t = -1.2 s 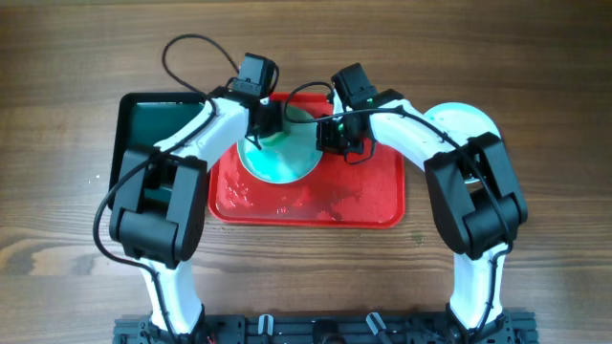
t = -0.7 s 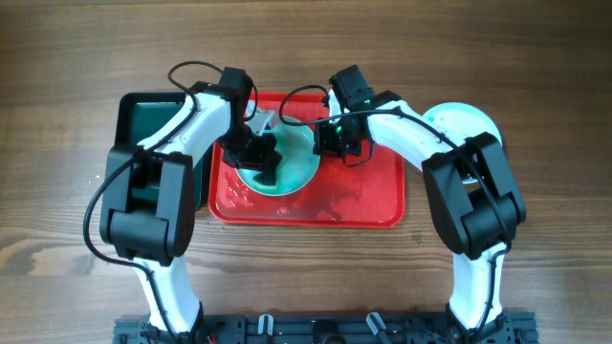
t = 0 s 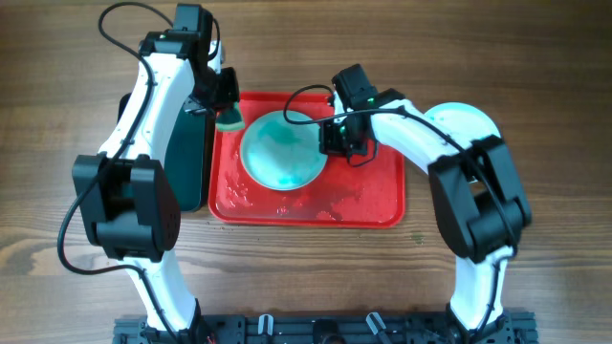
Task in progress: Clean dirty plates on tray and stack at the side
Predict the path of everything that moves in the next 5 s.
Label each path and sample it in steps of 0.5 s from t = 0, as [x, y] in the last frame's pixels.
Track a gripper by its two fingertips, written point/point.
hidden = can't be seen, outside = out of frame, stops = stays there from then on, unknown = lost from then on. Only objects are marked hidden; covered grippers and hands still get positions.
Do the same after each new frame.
light teal plate: [283, 150] [331, 121] [328, 122] [323, 159] [395, 150] [457, 142] stops
green sponge: [229, 120] [228, 125] [228, 125] [228, 125] [228, 125] [222, 124] [182, 119] [162, 148] [172, 157] [172, 152] [172, 152]
robot's left gripper: [229, 105]/[229, 105] [226, 112]/[226, 112] [226, 112]/[226, 112] [226, 112]/[226, 112] [226, 112]/[226, 112] [226, 111]/[226, 111] [171, 109]/[171, 109] [162, 134]/[162, 134] [151, 155]/[191, 148] [100, 101]/[156, 91] [100, 102]/[156, 92]
robot's right gripper: [323, 150]/[323, 150] [367, 116]/[368, 116] [354, 114]/[354, 114] [350, 139]/[351, 139] [494, 136]/[494, 136] [488, 156]/[500, 164] [404, 114]/[425, 118] [356, 123]/[379, 125] [356, 123]/[380, 125] [385, 93]/[420, 93] [453, 168]/[515, 164]

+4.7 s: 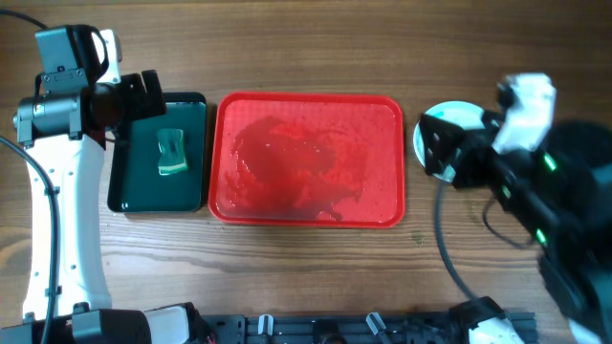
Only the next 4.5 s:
robot's left gripper: [100, 102]/[156, 92] [100, 102]/[156, 92] [101, 102]/[156, 92] [101, 102]/[156, 92] [90, 102]/[147, 94] [132, 128]/[192, 132] [162, 173]/[216, 181] [168, 178]/[220, 185] stops
robot's right gripper: [424, 119]/[483, 115] [461, 132]/[527, 129] [418, 182]/[470, 163] [407, 190]/[456, 170] stops

